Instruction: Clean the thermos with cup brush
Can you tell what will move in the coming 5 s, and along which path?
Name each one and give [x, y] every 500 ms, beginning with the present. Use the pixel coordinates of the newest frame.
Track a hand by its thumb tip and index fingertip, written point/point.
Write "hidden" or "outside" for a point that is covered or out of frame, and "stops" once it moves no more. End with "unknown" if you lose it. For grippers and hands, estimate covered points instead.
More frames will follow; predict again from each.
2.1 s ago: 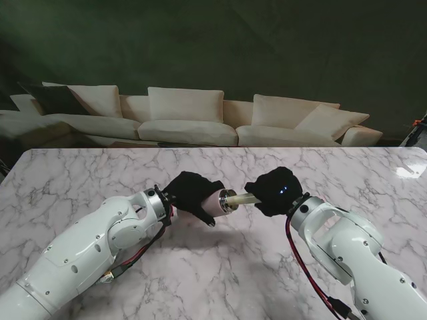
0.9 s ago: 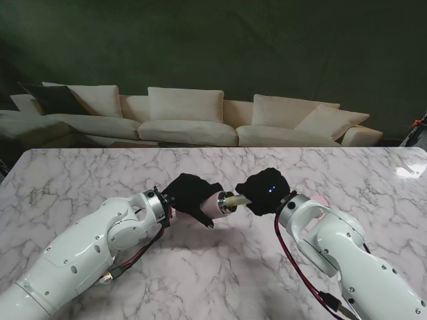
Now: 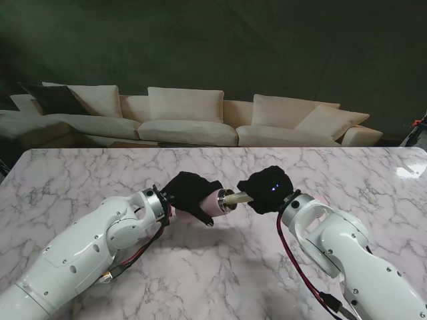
sponge cup brush with red-ended handle: [240, 197] [243, 198] [239, 200] [237, 201] [245, 200] [256, 199] [268, 198] [289, 193] [300, 203] [302, 227] [299, 231]
left robot hand: [211, 225]/[220, 183] [212, 225]/[220, 183] [212, 226]/[220, 186] [212, 227]/[220, 186] [213, 227]/[221, 187] [215, 227]/[223, 186] [213, 227]/[221, 187] [208, 225]/[215, 184] [206, 222]/[212, 181] [206, 220]/[211, 178] [206, 220]/[211, 177]
right robot hand: [249, 203]/[240, 187] [251, 203]/[242, 187] [240, 212]/[238, 188] [239, 211]/[235, 190] [246, 210]/[244, 190] [257, 211]/[256, 189] [269, 209]/[268, 187] [290, 204]/[292, 182] [299, 214]/[304, 193] [300, 237]/[305, 219] [299, 241]/[303, 223]

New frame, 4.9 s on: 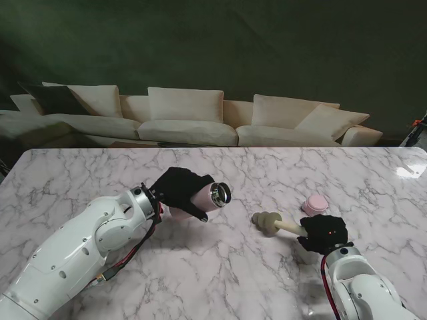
sponge cup brush with red-ended handle: [300, 231] [296, 235] [295, 236] stops
pink thermos lid: [315, 206] [315, 206] [315, 206] [315, 206] [315, 206] [315, 206] [315, 206] [316, 207] [315, 205] [314, 199] [289, 183]
right robot hand: [299, 239]/[302, 222] [297, 247]/[305, 227] [297, 236]/[304, 212] [297, 226]/[303, 198] [307, 214]/[308, 179] [304, 218]/[305, 188] [307, 219]/[305, 193] [310, 219]/[306, 199] [305, 218]/[306, 198] [303, 210]/[306, 190] [278, 195]/[281, 173]

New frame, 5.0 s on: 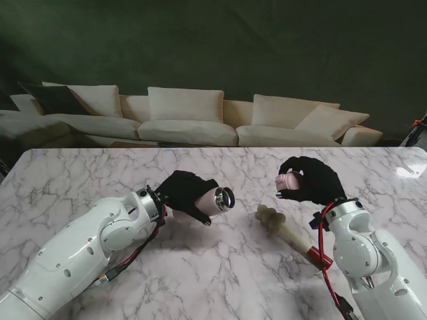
pink thermos lid: [289, 183] [258, 185] [241, 187] [236, 190] [233, 191] [230, 194] [230, 195] stops
right robot hand: [278, 195]/[281, 173] [247, 198]/[248, 176] [230, 200]/[232, 178] [224, 201]/[227, 179] [221, 201]/[224, 181] [217, 198]/[222, 178] [214, 186]/[223, 166] [213, 183]/[222, 159] [238, 194]/[229, 169] [264, 206]/[236, 179] [258, 201]/[227, 179]

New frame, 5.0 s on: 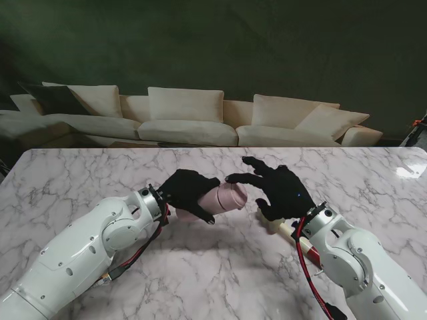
right robot hand: [258, 201]/[227, 179] [249, 204]/[224, 180] [238, 210]/[223, 181] [225, 205]/[224, 182] [223, 212]/[218, 168] [232, 220]/[225, 171] [229, 214]/[223, 166] [227, 208]/[222, 162] [233, 215]/[232, 157] [228, 210]/[228, 166] [224, 205]/[225, 174]

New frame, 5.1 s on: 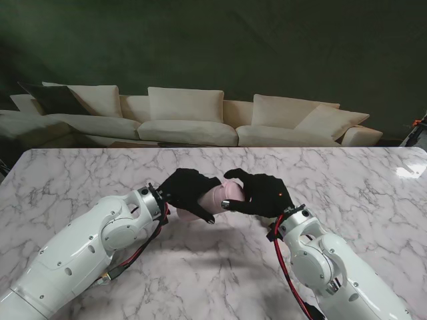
right robot hand: [223, 204]/[225, 175] [237, 217]/[230, 163] [259, 199]/[225, 179] [251, 203]/[222, 182] [244, 208]/[218, 186] [223, 215]/[225, 186] [224, 222]/[215, 168] [235, 216]/[221, 175] [222, 215]/[228, 179] [222, 218]/[220, 166] [230, 217]/[229, 175]

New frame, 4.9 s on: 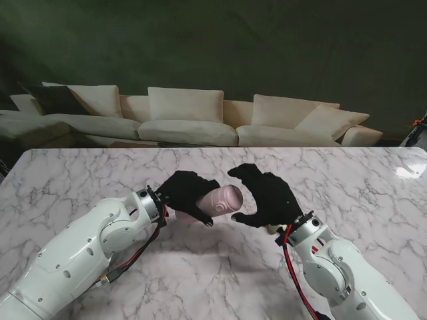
right robot hand: [233, 217]/[229, 173] [218, 213]/[233, 185] [217, 206]/[223, 168] [224, 210]/[220, 177] [230, 213]/[217, 185] [220, 211]/[218, 188] [212, 209]/[213, 173] [242, 210]/[210, 190] [249, 210]/[216, 192] [236, 214]/[219, 189] [224, 219]/[222, 186]

